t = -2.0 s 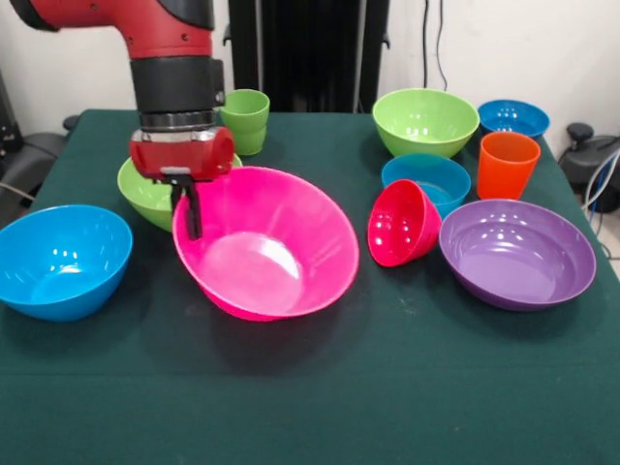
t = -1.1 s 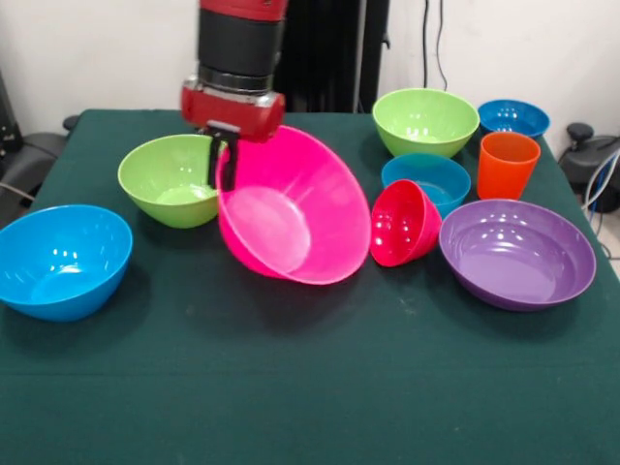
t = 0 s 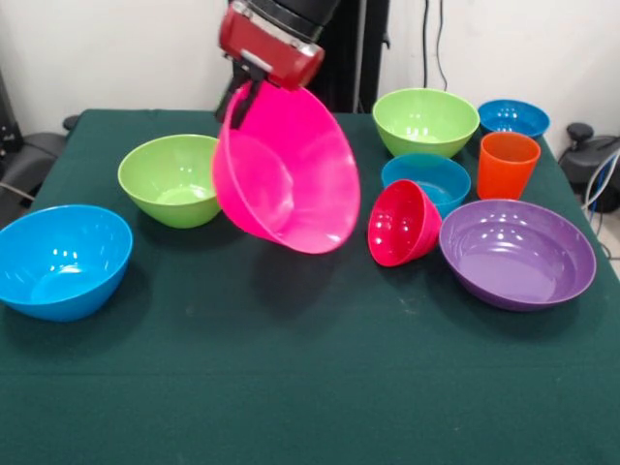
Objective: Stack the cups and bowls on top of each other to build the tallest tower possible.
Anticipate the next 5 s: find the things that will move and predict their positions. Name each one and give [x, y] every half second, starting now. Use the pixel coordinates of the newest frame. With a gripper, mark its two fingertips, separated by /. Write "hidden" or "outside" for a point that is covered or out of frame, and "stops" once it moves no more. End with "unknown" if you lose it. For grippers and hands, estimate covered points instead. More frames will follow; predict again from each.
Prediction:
large pink bowl: [286, 168] [219, 130] [196, 100] [179, 92] [156, 85] [118, 71] [96, 50] [82, 32] [76, 20] [100, 47] [130, 86]
gripper: [229, 126]/[229, 126] [167, 83]/[167, 83] [147, 43]/[147, 43] [139, 28]/[139, 28] [121, 17]/[121, 17] outside outside outside outside outside [111, 6]/[111, 6]

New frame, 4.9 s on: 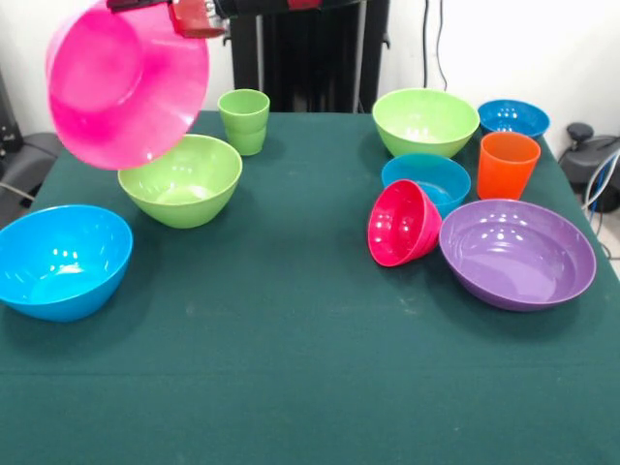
large pink bowl: [127, 81] [141, 104] [155, 125] [163, 134] [160, 116] [151, 80] [153, 79] [161, 99] [168, 131] [177, 164] [182, 190]
light green bowl: [180, 181] [180, 181] [180, 181] [180, 181] [180, 181] [180, 181] [180, 181] [180, 181] [180, 182] [183, 189] [192, 200]
gripper: outside [121, 29]/[121, 29] [133, 50]/[133, 50] [147, 64]/[147, 64] [154, 46]/[154, 46] [152, 4]/[152, 4] outside [169, 18]/[169, 18] [172, 49]/[172, 49] [176, 87]/[176, 87] [176, 116]/[176, 116]

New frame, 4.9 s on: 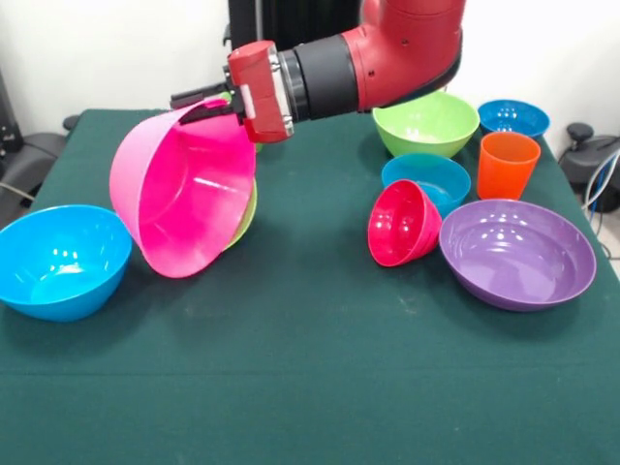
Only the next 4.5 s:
large pink bowl: [182, 188] [182, 197] [181, 200] [173, 199] [163, 190] [156, 164] [153, 140] [149, 158] [101, 156] [69, 161]
light green bowl: [192, 200] [192, 200] [191, 200] [190, 200] [188, 198] [180, 186] [178, 176] [172, 184] [151, 172] [147, 176]
large blue bowl: [60, 263] [57, 263] [55, 264] [50, 266] [46, 266] stops
gripper: [176, 111]/[176, 111] [175, 124]/[175, 124] [174, 126]/[174, 126] [169, 124]/[169, 124] [167, 119]/[167, 119] [169, 87]/[169, 87] [172, 73]/[172, 73] [174, 85]/[176, 46] [177, 79]/[180, 39] [177, 78]/[180, 39]

